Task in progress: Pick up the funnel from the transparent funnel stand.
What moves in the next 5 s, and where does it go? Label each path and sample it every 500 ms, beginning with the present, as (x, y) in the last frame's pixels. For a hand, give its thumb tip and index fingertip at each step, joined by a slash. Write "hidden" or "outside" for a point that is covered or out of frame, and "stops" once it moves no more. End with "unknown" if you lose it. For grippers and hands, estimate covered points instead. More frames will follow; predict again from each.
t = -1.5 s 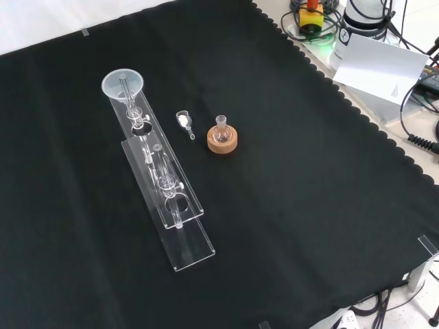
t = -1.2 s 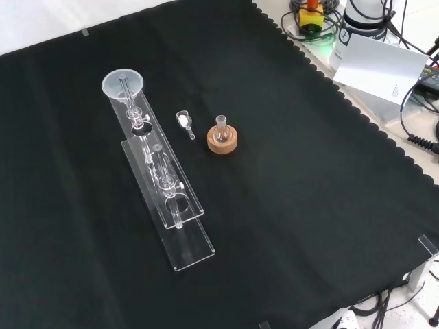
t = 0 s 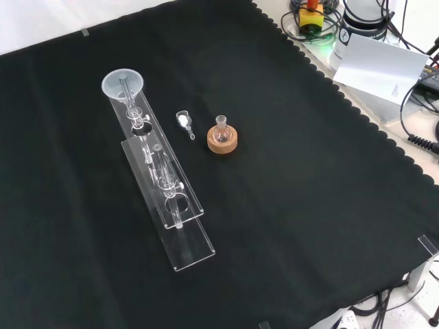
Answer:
five-fingered robot hand: outside outside (144, 29)/(82, 16) (147, 45)/(81, 37) (151, 61)/(83, 58) (155, 69)/(86, 69) (159, 77)/(90, 80) (159, 82)/(89, 85) (159, 86)/(89, 88) (158, 88)/(89, 90) (157, 89)/(89, 92)

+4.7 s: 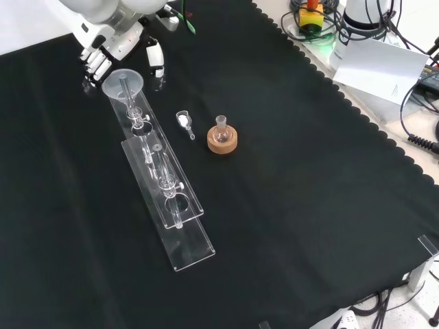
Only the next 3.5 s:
translucent plastic funnel: (123, 88) (123, 88) (123, 88) (126, 86) (122, 78) (132, 58) (142, 37) (148, 25)
five-fingered robot hand: (158, 88)/(89, 91) (157, 89)/(89, 93) (155, 90)/(91, 95) (156, 88)/(94, 95) (152, 82)/(89, 85) (162, 62)/(98, 61) (172, 43)/(108, 37) (178, 31)/(113, 23)

